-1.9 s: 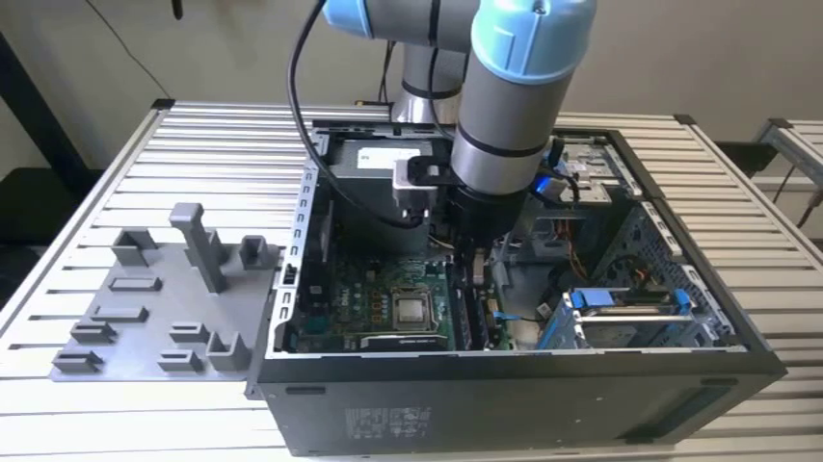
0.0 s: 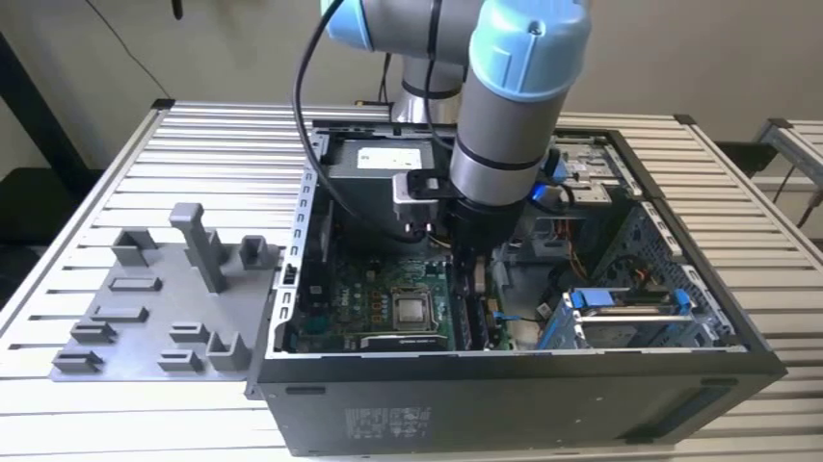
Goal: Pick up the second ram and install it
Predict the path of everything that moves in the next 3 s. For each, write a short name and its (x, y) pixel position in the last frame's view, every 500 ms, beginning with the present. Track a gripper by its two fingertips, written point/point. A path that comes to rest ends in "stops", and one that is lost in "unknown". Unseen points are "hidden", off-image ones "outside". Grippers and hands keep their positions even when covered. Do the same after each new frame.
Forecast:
gripper: (459, 291)/(459, 292) (459, 295)/(459, 295) (459, 292)/(459, 293) (462, 283)/(462, 283) (464, 273)/(464, 273) (465, 266)/(466, 266) (468, 256)/(468, 257)

